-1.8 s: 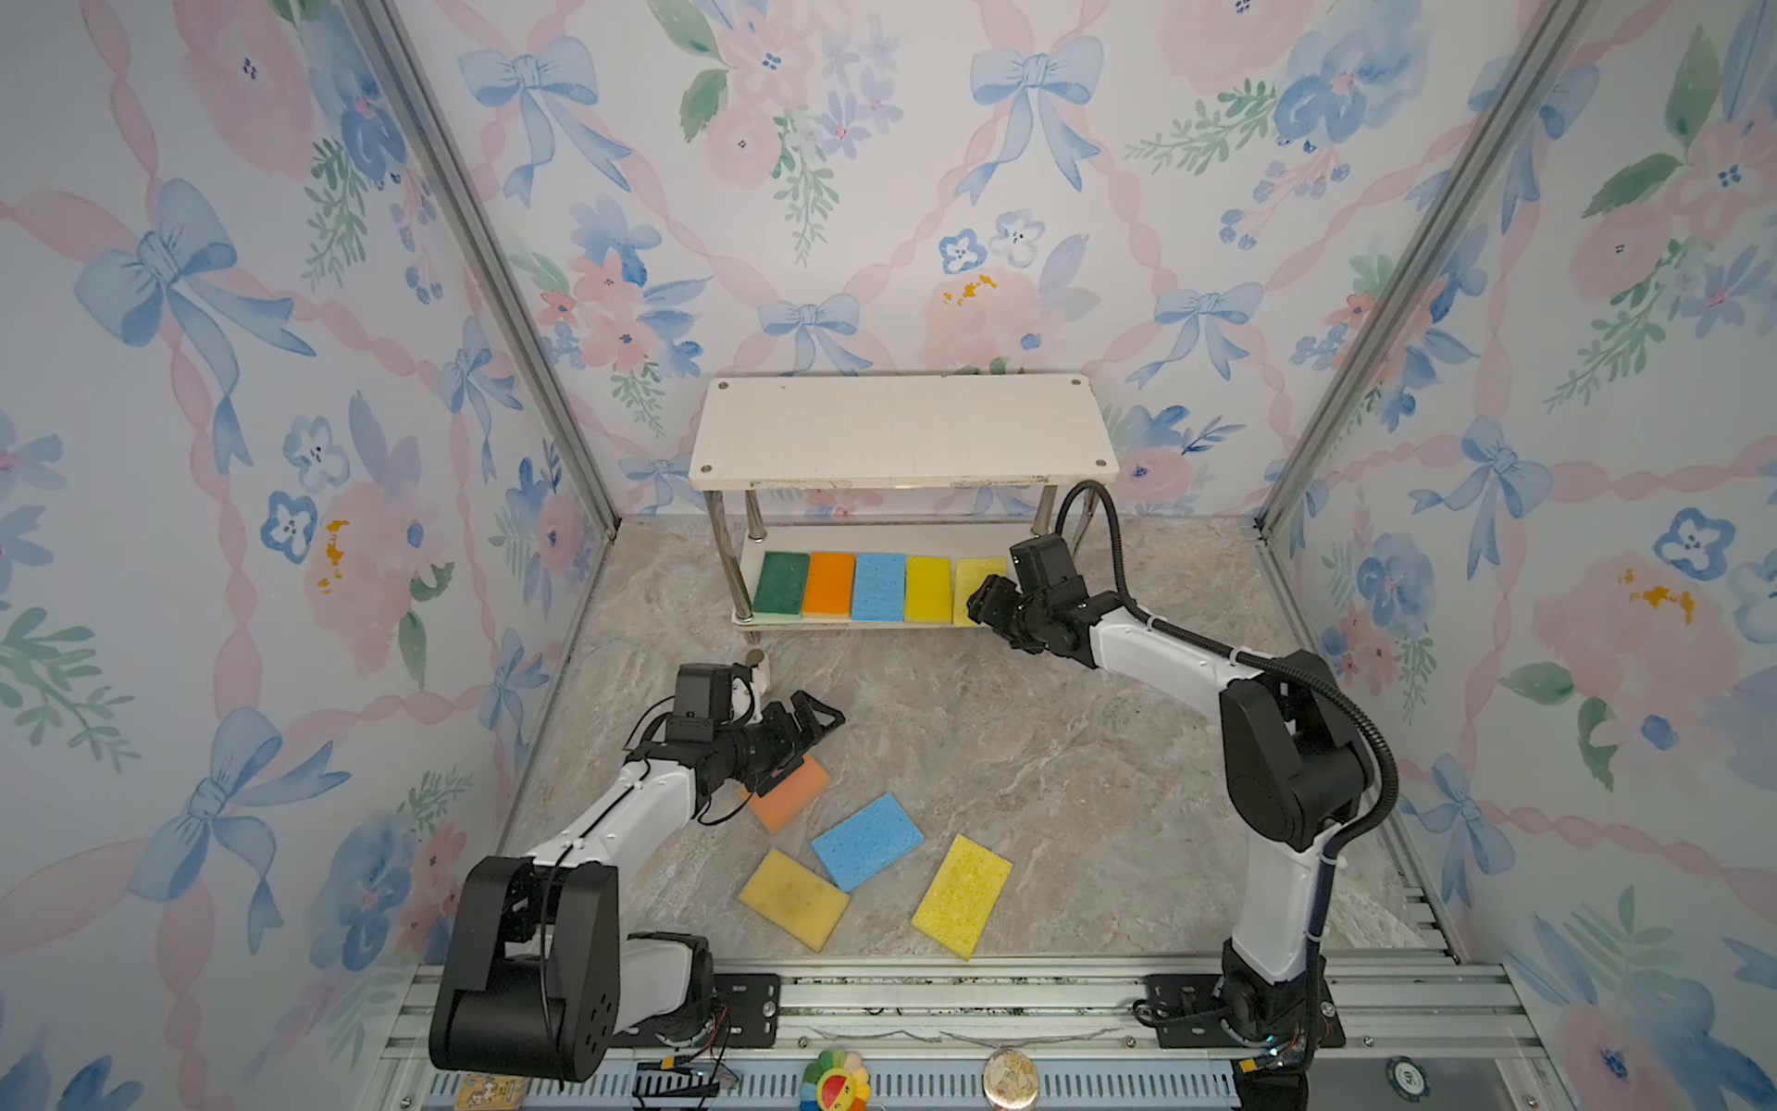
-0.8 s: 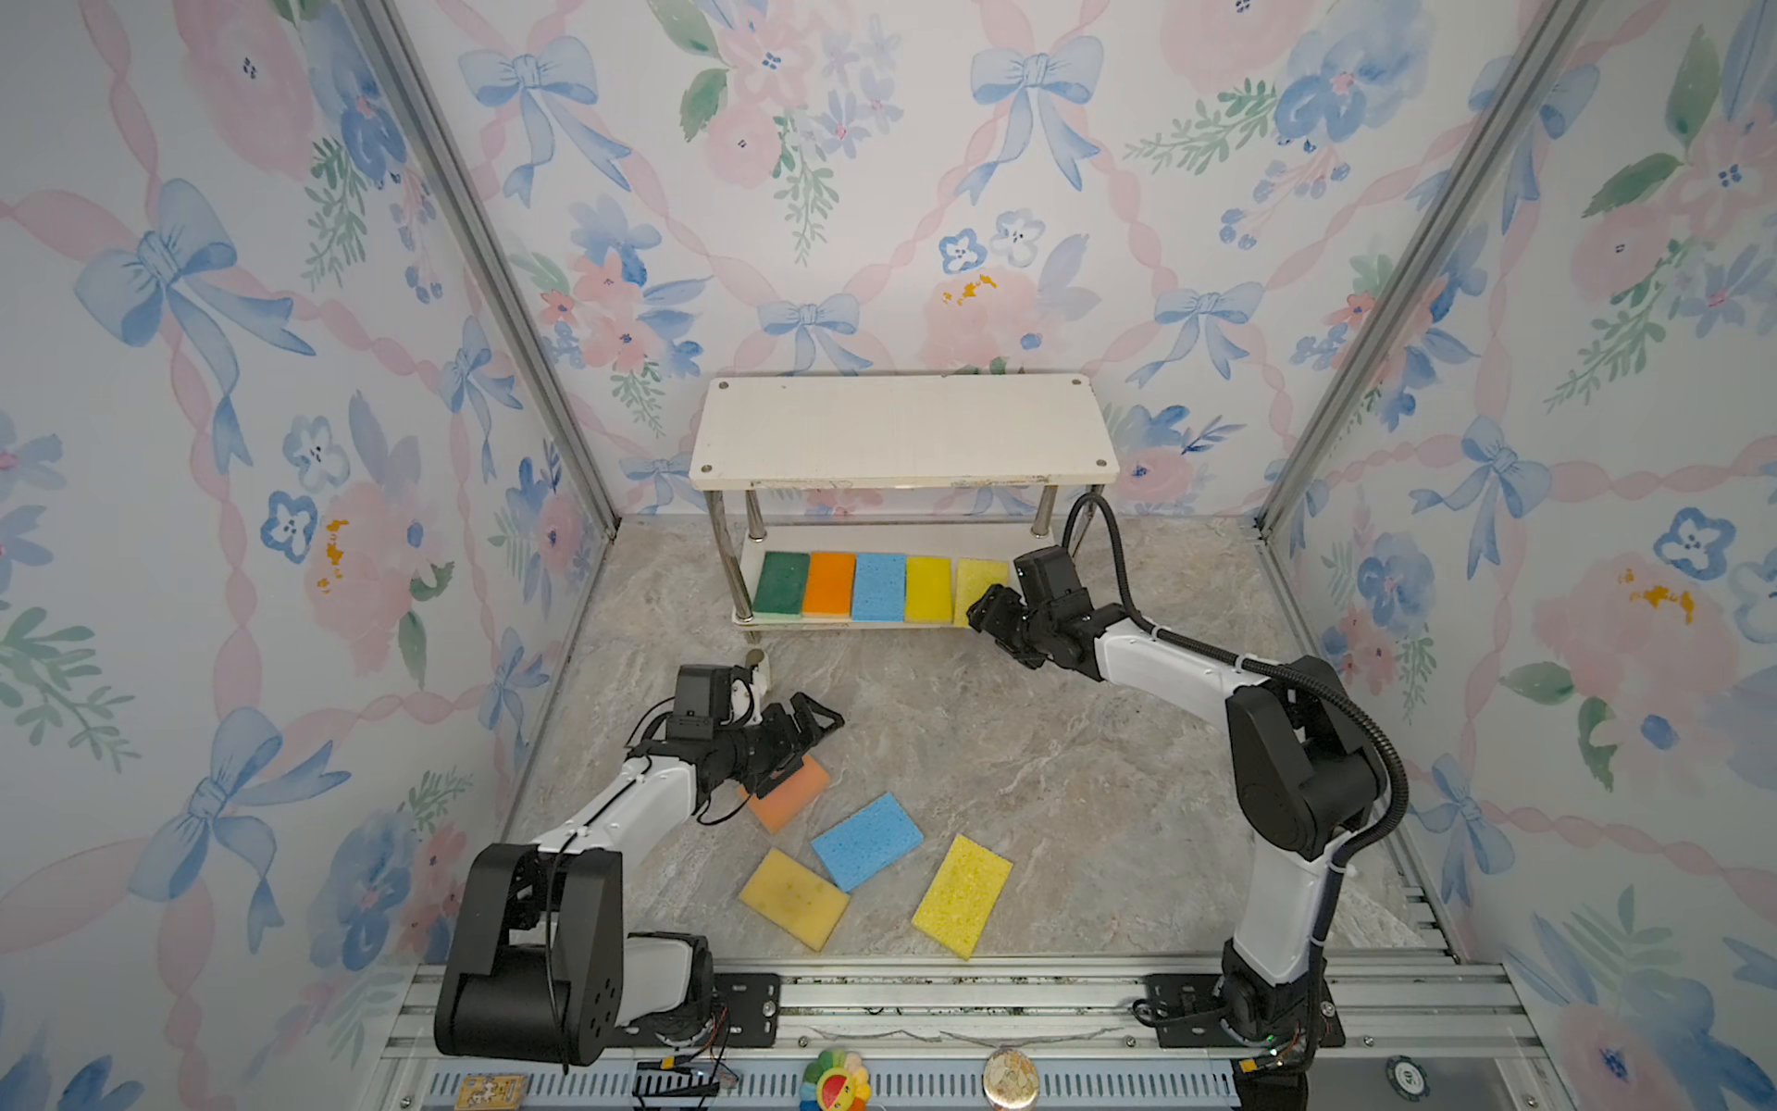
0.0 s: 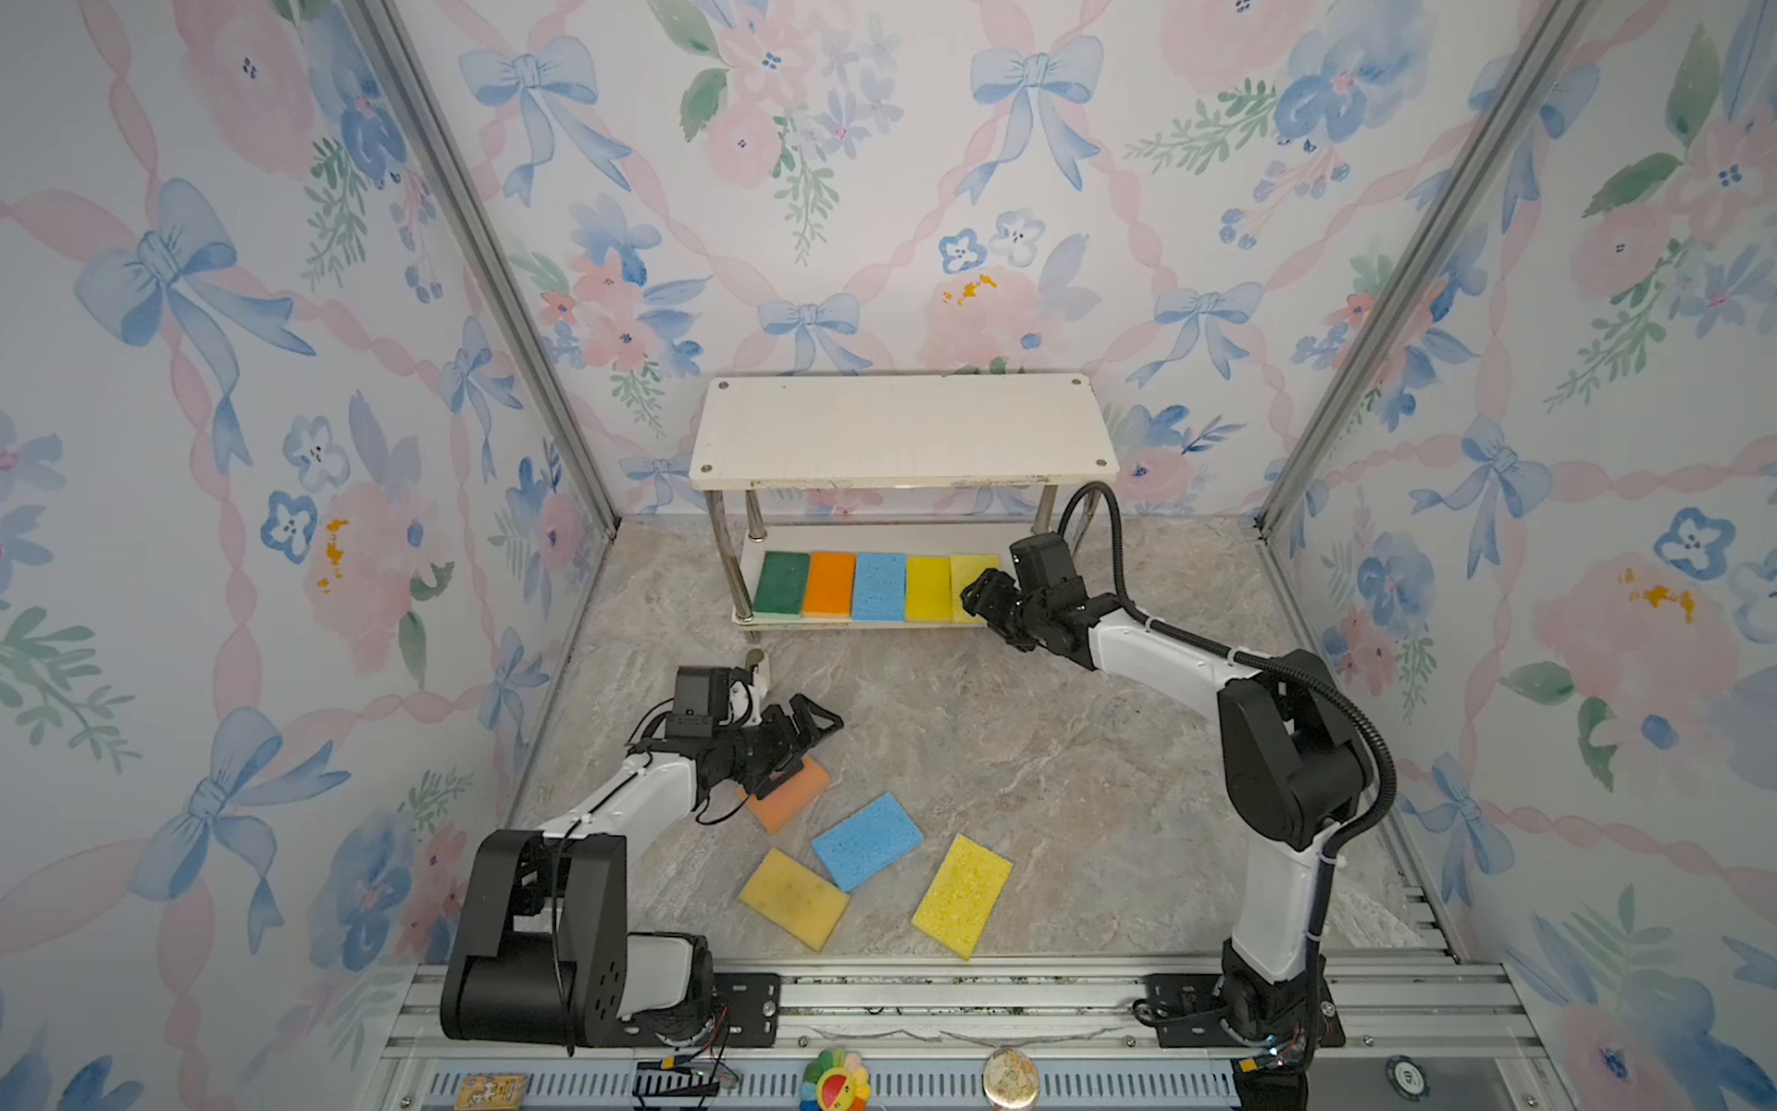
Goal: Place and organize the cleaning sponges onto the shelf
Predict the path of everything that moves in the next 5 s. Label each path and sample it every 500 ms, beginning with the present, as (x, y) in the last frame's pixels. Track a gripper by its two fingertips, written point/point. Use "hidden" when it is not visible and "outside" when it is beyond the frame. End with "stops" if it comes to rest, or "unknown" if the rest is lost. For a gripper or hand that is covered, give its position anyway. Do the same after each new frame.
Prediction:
yellow sponge with green backing: hidden hidden (1294, 830) (1294, 830) (1294, 830) (1293, 828) (1185, 785) (1093, 759) (1049, 750) stops
robot's left gripper: (797, 757)/(834, 719) (804, 748)/(841, 714) (826, 748)/(866, 718) (829, 740)/(869, 710) (830, 731)/(870, 700) (831, 730)/(870, 698) (831, 730)/(870, 698) (830, 730)/(869, 698) (828, 736)/(868, 704) stops
robot's right gripper: (964, 592)/(995, 616) (953, 650)/(997, 670) (1192, 748)/(1250, 810) (1281, 804)/(1338, 872) (1260, 797)/(1321, 856) (1258, 803)/(1310, 847) (1179, 780)/(1221, 801) (1071, 764)/(1138, 781) (1029, 764)/(1094, 768) (1021, 748)/(1084, 750) (1001, 754)/(1064, 749)

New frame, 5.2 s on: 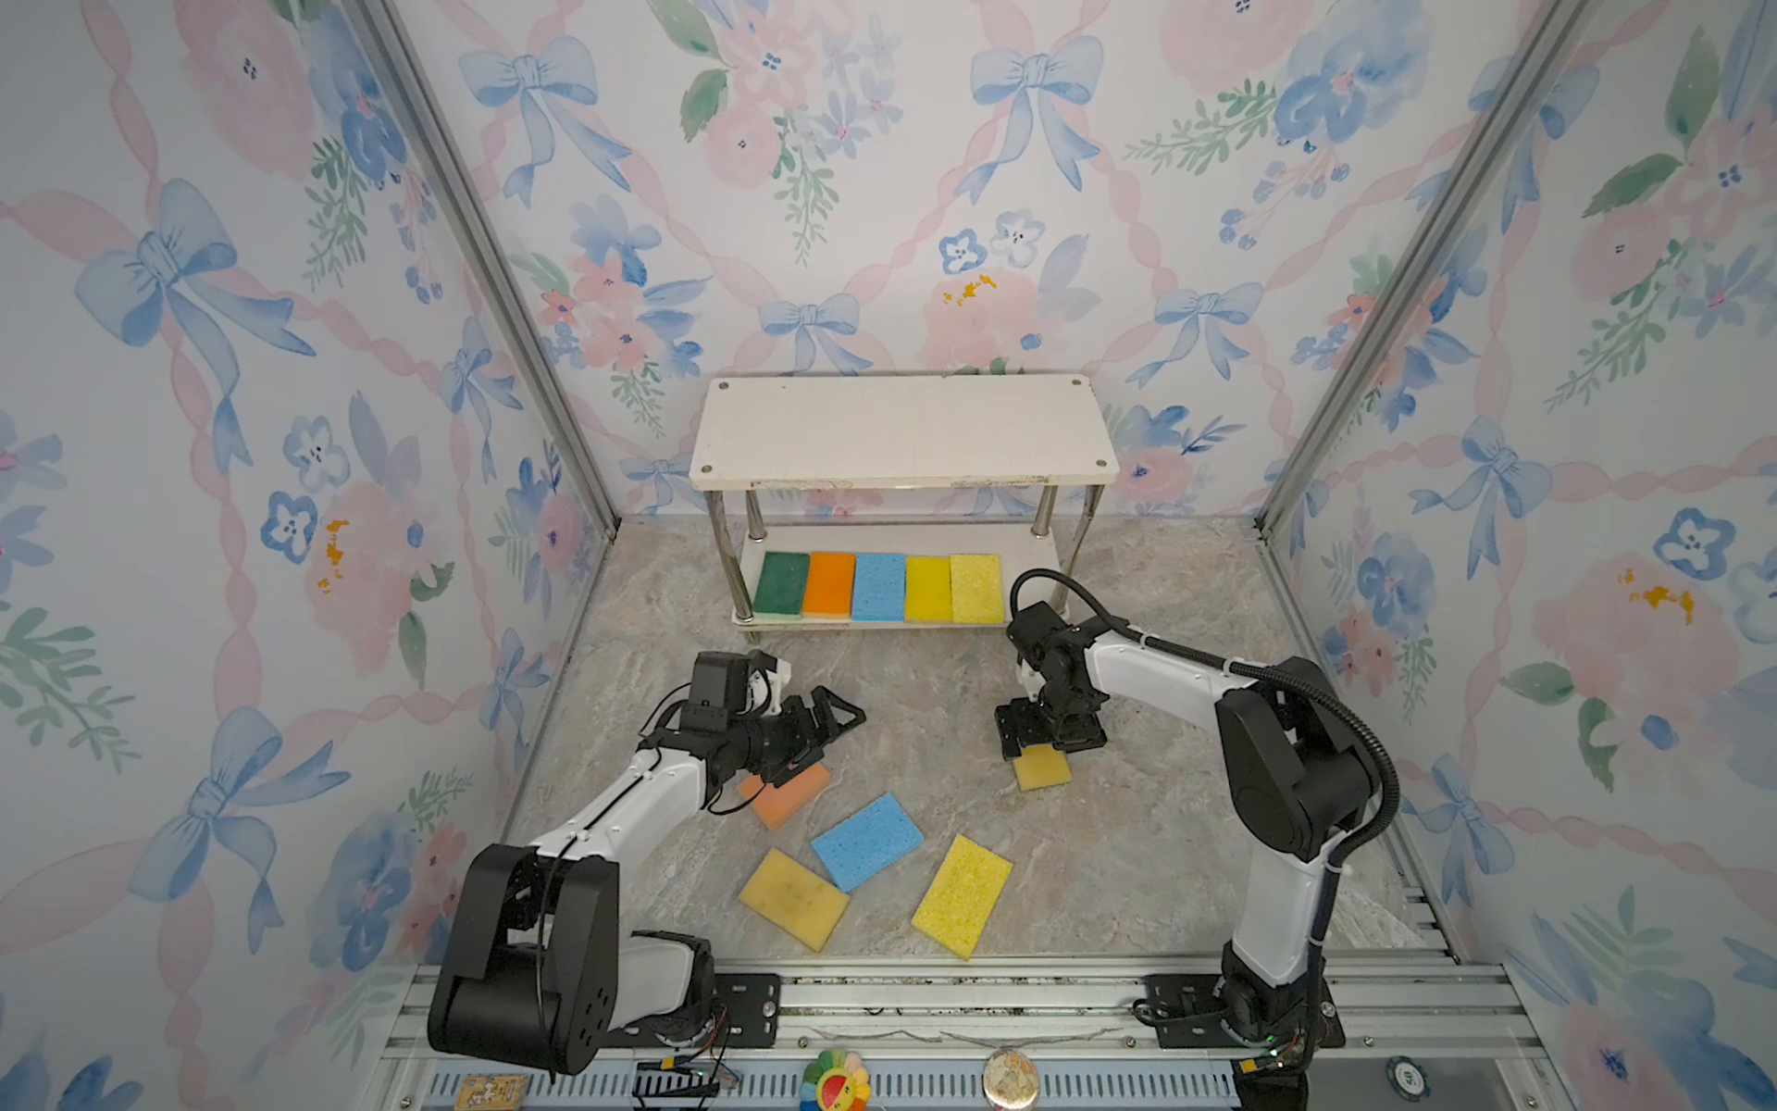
yellow sponge with green backing: (1036, 747) (1021, 744) (971, 731) (951, 718) (932, 705) (921, 697) (917, 697) (914, 697) (908, 694) (911, 594) (858, 516)
robot's left gripper: (819, 746)/(857, 712) (833, 748)/(872, 716) (877, 688)/(910, 666) (898, 687)/(917, 673) (908, 683)/(908, 683) (896, 662)/(896, 662) (892, 660)/(892, 660) (891, 657)/(891, 657) (876, 660)/(895, 645) (769, 695)/(799, 654) (763, 678)/(795, 637)
robot's right gripper: (1005, 757)/(1064, 750) (1002, 757)/(1048, 749) (943, 751)/(986, 735) (915, 743)/(957, 728) (911, 745)/(960, 735) (931, 718)/(965, 735) (939, 702)/(959, 724) (941, 716)/(950, 726) (940, 721)/(940, 721) (946, 628)/(947, 629) (869, 504)/(870, 505)

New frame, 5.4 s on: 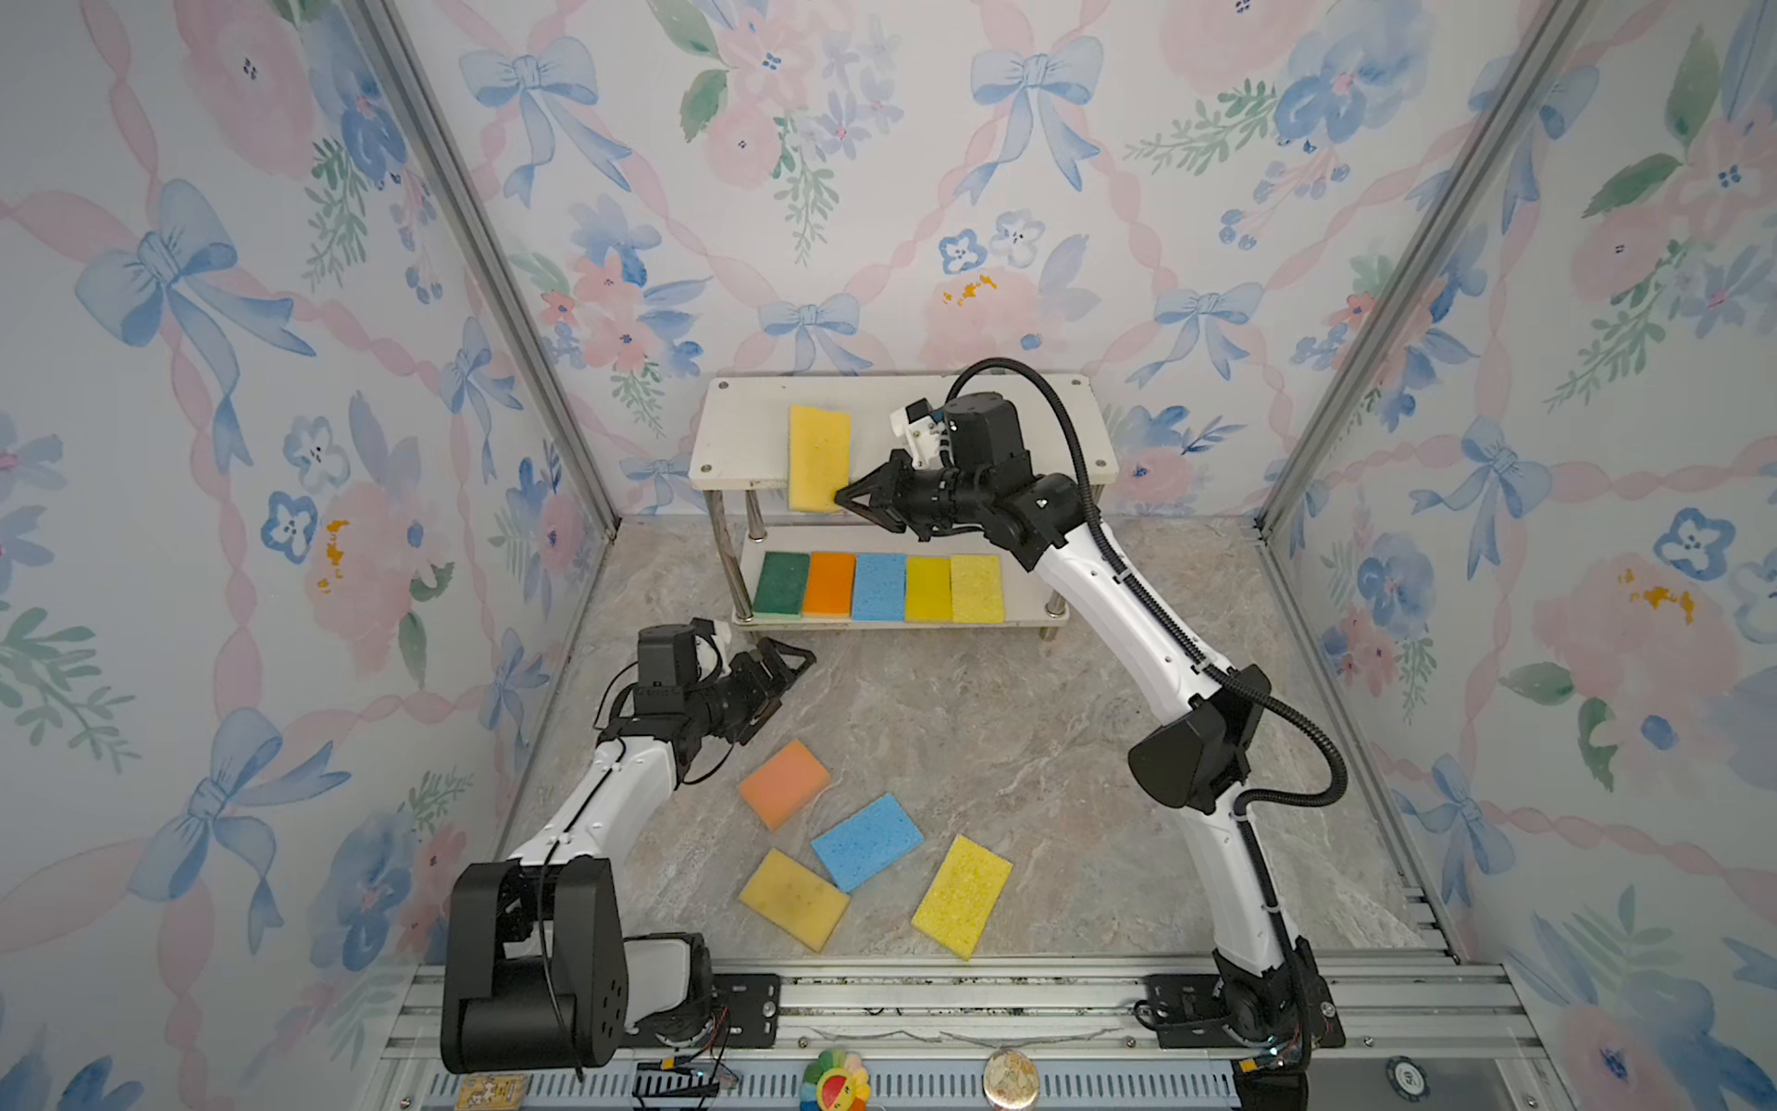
yellow sponge with green backing: (819, 458) (804, 450) (797, 444) (798, 444) (800, 444) (800, 444) (800, 444) (776, 427) (751, 428) stops
robot's left gripper: (776, 695)/(807, 654) (783, 701)/(814, 660) (799, 692)/(832, 657) (831, 597)/(870, 578) (767, 435)/(812, 412) (762, 442)/(793, 425) (768, 454)/(793, 439) (768, 435)/(771, 433) (725, 429)/(726, 428) (718, 438)/(720, 437) (699, 448)/(730, 432)
robot's right gripper: (838, 496)/(838, 496) (818, 452)/(830, 467) (840, 465)/(862, 484) (1003, 518)/(1031, 541) (963, 572)/(991, 589) (979, 584)/(1004, 600) (994, 584)/(1020, 601) (996, 587)/(1021, 603) (974, 584)/(999, 600) stops

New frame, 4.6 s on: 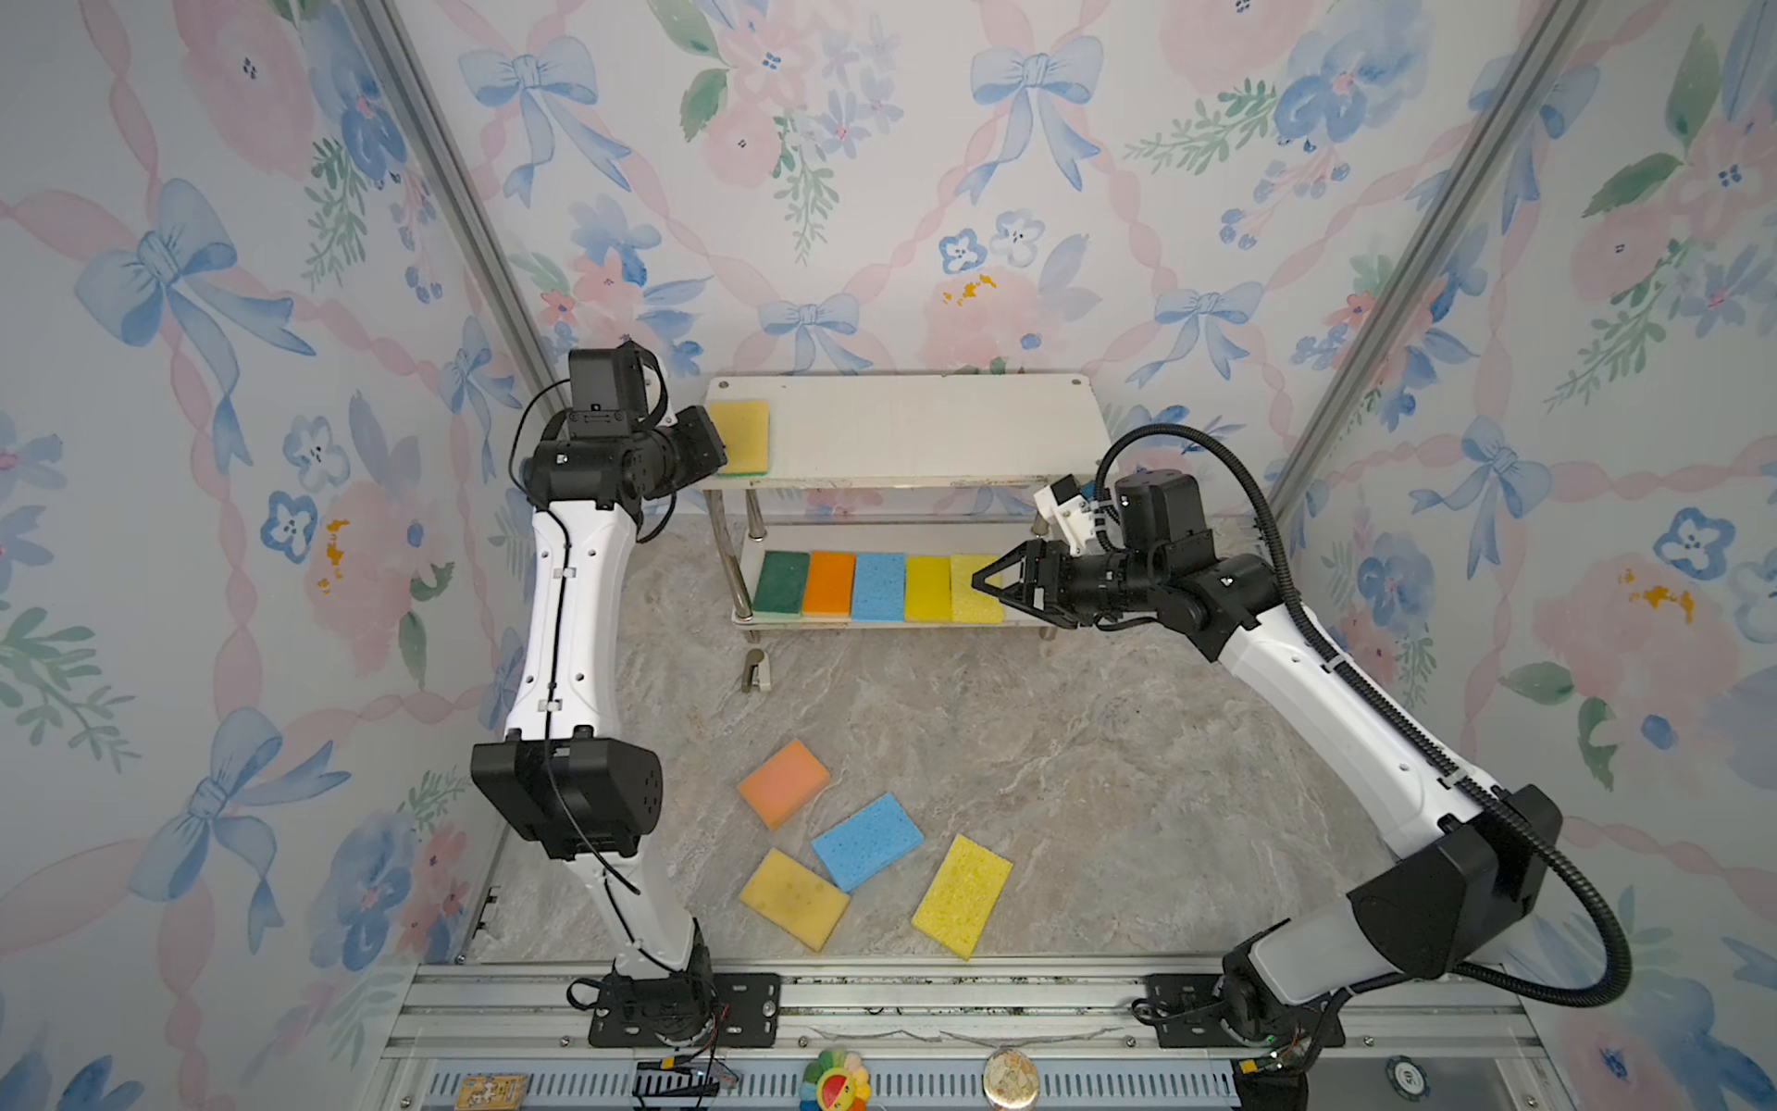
bright yellow porous sponge: (961, 894) (961, 894) (961, 894) (961, 894) (961, 894) (961, 894) (961, 894) (966, 889) (975, 854) (979, 720) (973, 673)
robot's left gripper: (714, 441)/(717, 439) (692, 448)/(728, 430) (665, 443)/(706, 421) (676, 455)/(721, 432) (837, 722)/(880, 706) (858, 720)/(899, 701) (851, 733)/(891, 715) (840, 735)/(879, 715) (843, 737)/(888, 714) (912, 679)/(948, 659) (951, 646)/(959, 641)
robot's right gripper: (973, 581)/(999, 596) (974, 584)/(1000, 599) (975, 590)/(1002, 604) (988, 645)/(1021, 659) (996, 845)/(1040, 853) (981, 896)/(1022, 903) (975, 883)/(1009, 890) (977, 861)/(997, 863) (999, 833)/(1000, 833) (1014, 661)/(1015, 661) (998, 650)/(998, 651)

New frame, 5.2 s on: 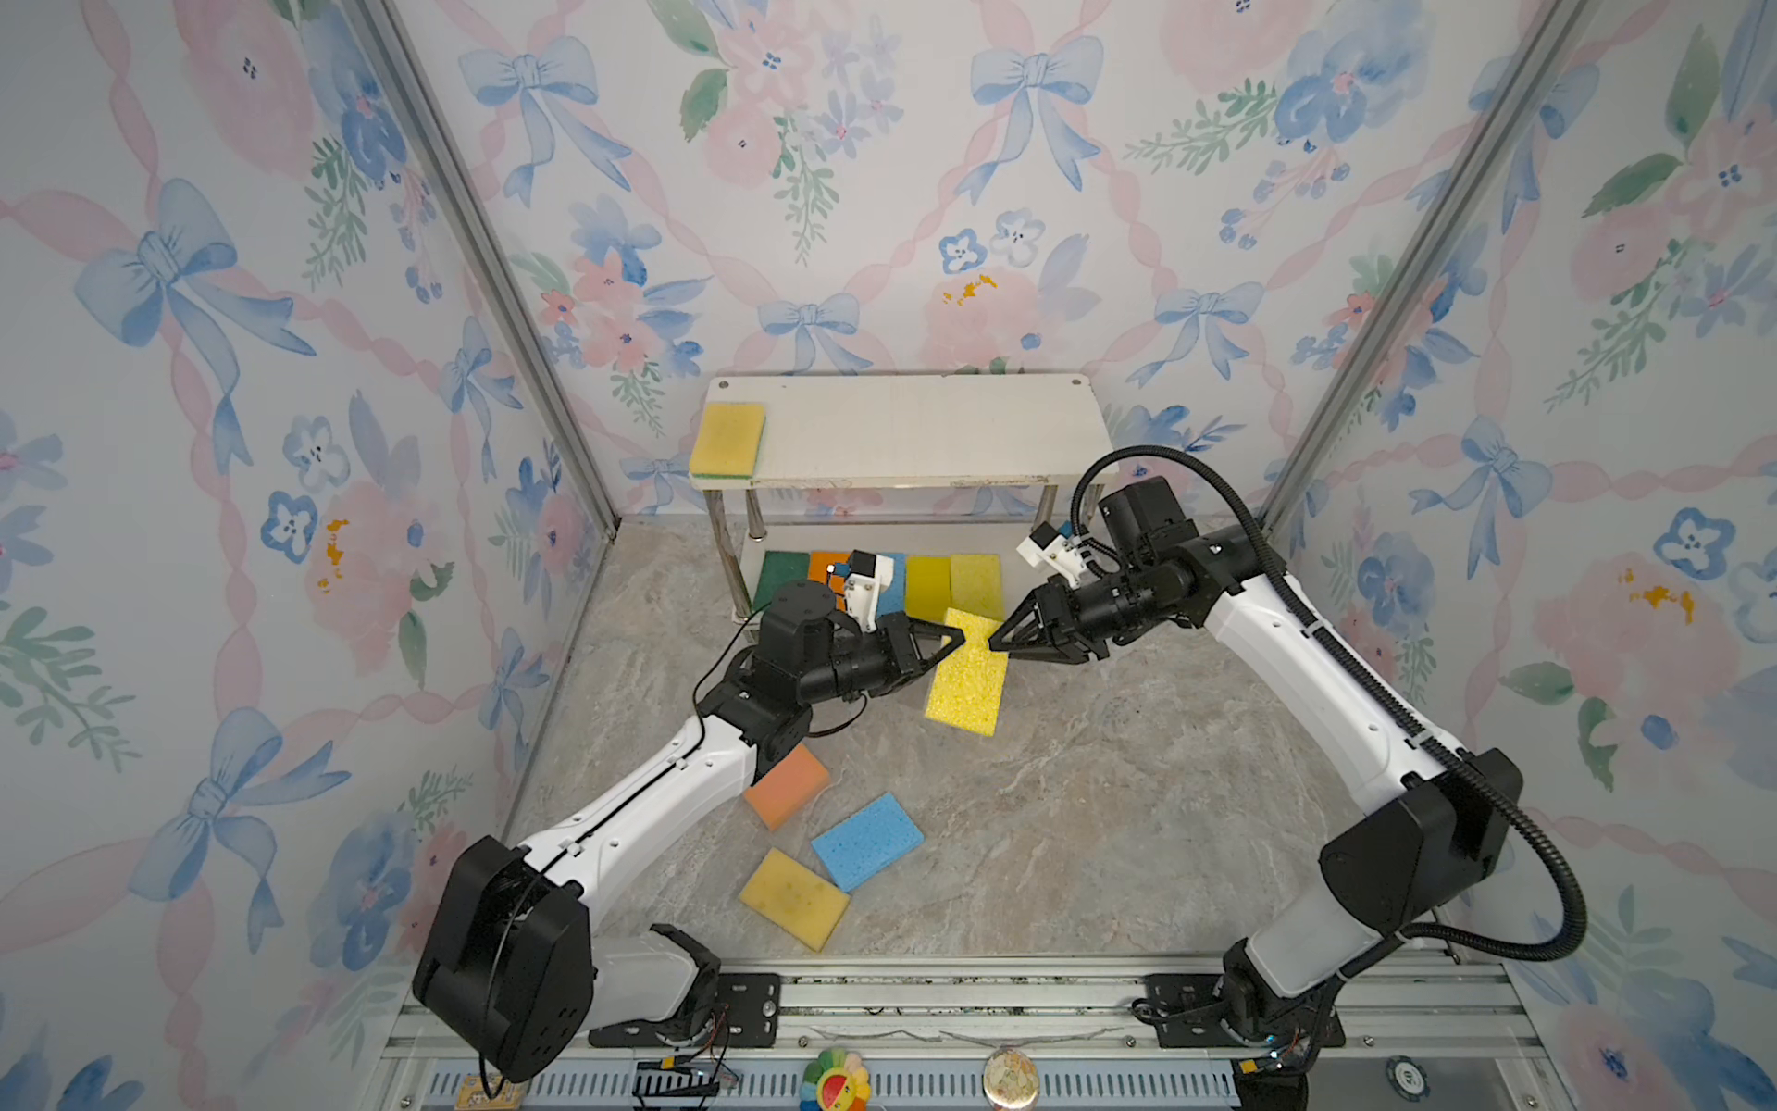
bright yellow porous sponge: (969, 672) (951, 649) (933, 625) (928, 625) (927, 573) (908, 508) (875, 456) (859, 429) stops
robot's left gripper: (956, 640)/(959, 638) (928, 605)/(931, 603) (915, 597)/(917, 595) (913, 600)/(914, 598) (848, 601)/(867, 577) (770, 677)/(791, 642) (774, 690)/(797, 655) (777, 680)/(801, 645) (772, 642)/(799, 609) (772, 474)/(810, 449) (826, 411)/(869, 393)
robot's right gripper: (991, 645)/(1004, 653) (974, 660)/(996, 678) (956, 666)/(972, 677) (949, 670)/(955, 674) (958, 637)/(958, 637) (904, 516)/(904, 517) (867, 485)/(868, 486) (865, 456)/(871, 462) (871, 447)/(889, 467) (959, 486)/(985, 507) (988, 519)/(1014, 540)

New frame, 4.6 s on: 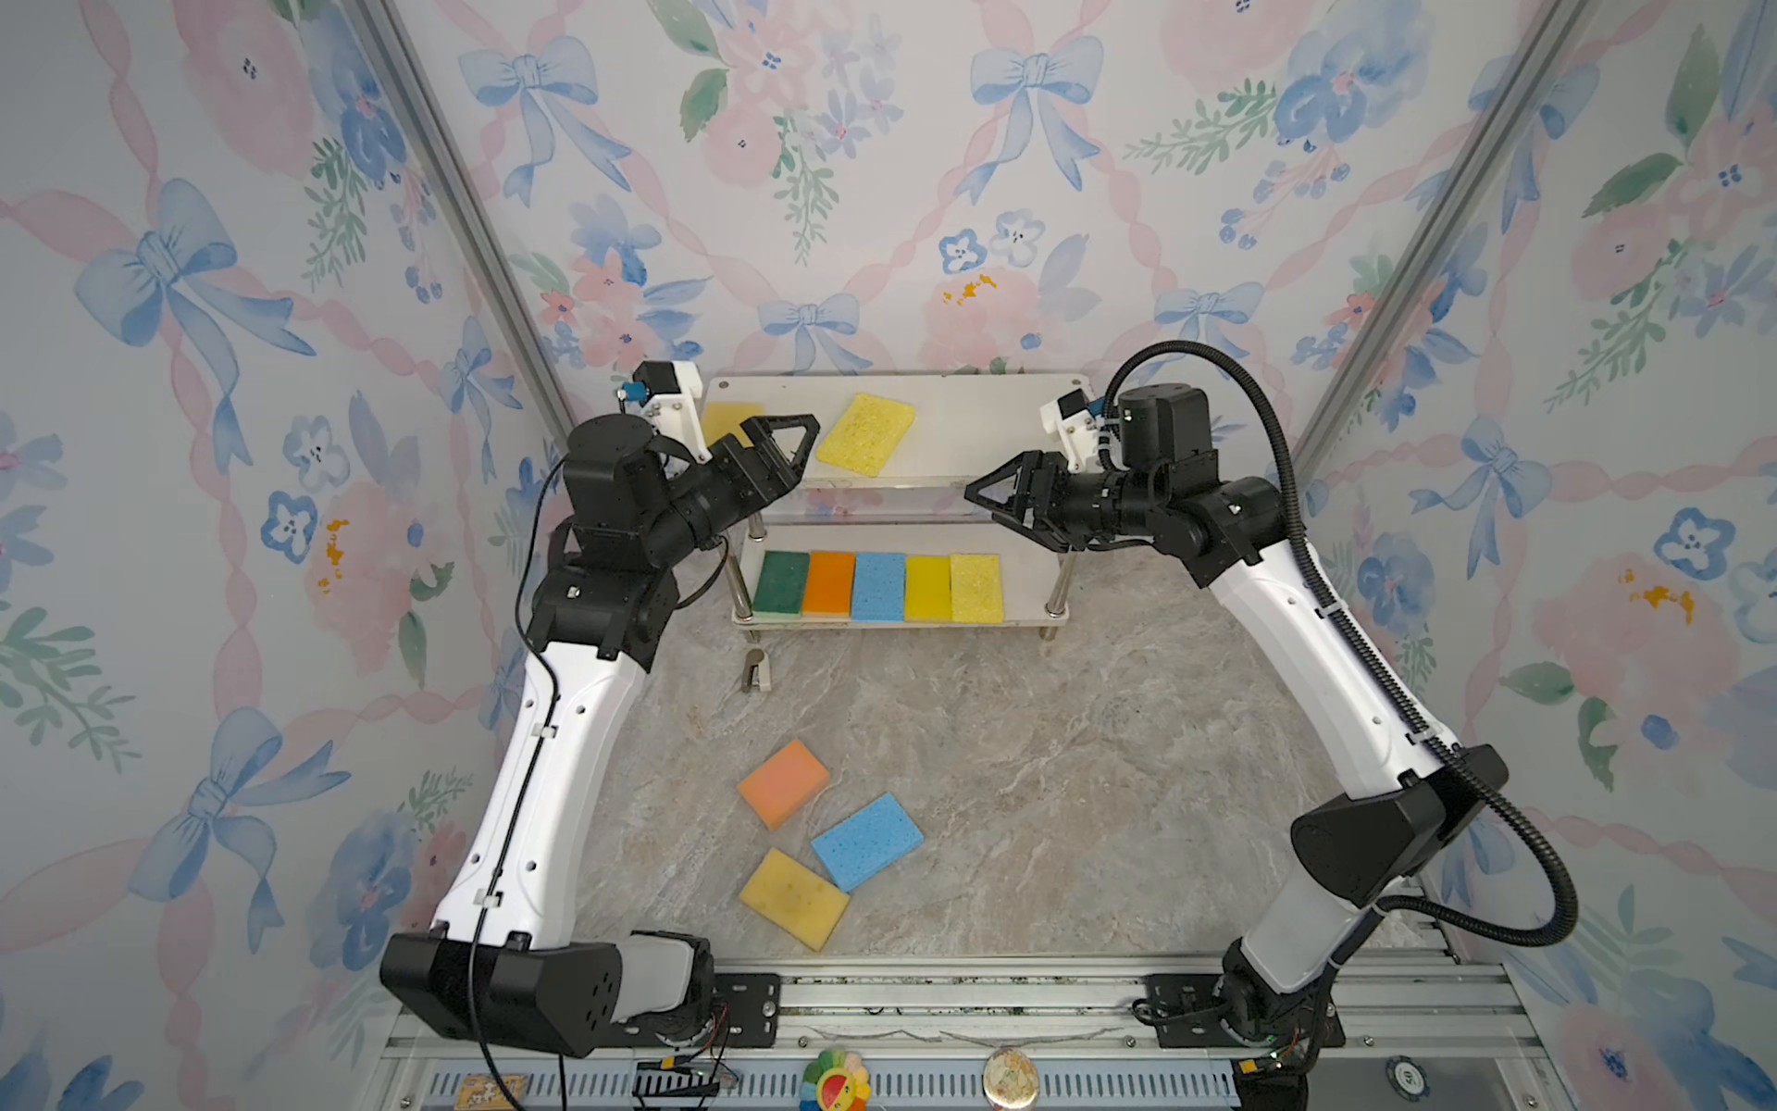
bright yellow porous sponge: (863, 433) (866, 435) (869, 436) (867, 435) (864, 434) (867, 435) (868, 432) (862, 415) (828, 416) (800, 428) (799, 448)
robot's left gripper: (780, 452)/(820, 428) (825, 406)/(868, 388) (835, 424)/(873, 411) (837, 431)/(867, 422) (815, 390)/(854, 373) (818, 436)/(853, 420) (820, 445)/(848, 434) (832, 433)/(833, 433) (776, 408)/(776, 408) (763, 448)/(763, 448) (753, 449)/(771, 439)
robot's right gripper: (966, 492)/(992, 513) (993, 521)/(1018, 541) (1001, 531)/(1027, 553) stops

